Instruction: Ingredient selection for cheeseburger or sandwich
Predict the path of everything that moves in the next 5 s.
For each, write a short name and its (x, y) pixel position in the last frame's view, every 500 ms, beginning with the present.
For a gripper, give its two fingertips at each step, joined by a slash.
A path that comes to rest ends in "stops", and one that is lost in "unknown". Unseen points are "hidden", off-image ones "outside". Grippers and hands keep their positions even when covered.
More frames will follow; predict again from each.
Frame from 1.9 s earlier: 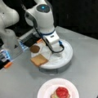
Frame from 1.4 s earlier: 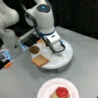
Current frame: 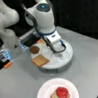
gripper: (55, 53)/(48, 46) (52, 52)/(47, 44) (45, 49)/(48, 40) (37, 51)/(45, 42) (27, 56)/(38, 47) (25, 62)/(35, 51) (27, 63)/(35, 51) (29, 66)/(35, 55) (31, 67)/(35, 56) (31, 66)/(35, 54) (34, 66)/(36, 54)

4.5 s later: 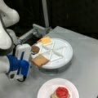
toasted bread slice: (40, 61) (40, 61) (40, 61) (40, 61) (40, 61) (40, 61) (40, 61) (41, 60) (40, 59) (38, 58) (39, 62)
gripper: (31, 66)/(35, 54) (34, 66)/(36, 54) (35, 65)/(37, 54) (35, 65)/(37, 53) (36, 65)/(38, 53) (37, 64)/(39, 53) (37, 64)/(39, 53) (37, 61)/(38, 56) (38, 59)/(38, 58) (36, 59)/(36, 57) (33, 60)/(33, 58)

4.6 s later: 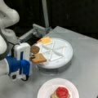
toasted bread slice: (38, 58) (39, 63) (40, 69) (45, 78) (51, 83) (55, 88) (58, 90) (60, 92) (61, 92) stops
gripper: (35, 59)/(35, 57) (32, 60)/(33, 59) (33, 65)/(33, 64) (41, 78)/(41, 77) (46, 84)/(47, 82) (49, 88)/(49, 86) (52, 90)/(53, 88) (55, 92)/(55, 90) (56, 92)/(57, 90) stops

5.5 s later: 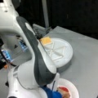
red tomato slice: (62, 92) (64, 89) (66, 88) (68, 86) (69, 85) stops
gripper: (56, 93)/(57, 91) (57, 93)/(57, 91) (57, 92)/(57, 90) (56, 96)/(58, 86) outside/(59, 84) outside/(59, 83) (54, 96)/(59, 80) (56, 95)/(64, 79) (58, 88)/(68, 72) (57, 80)/(68, 66) (49, 63)/(60, 52)

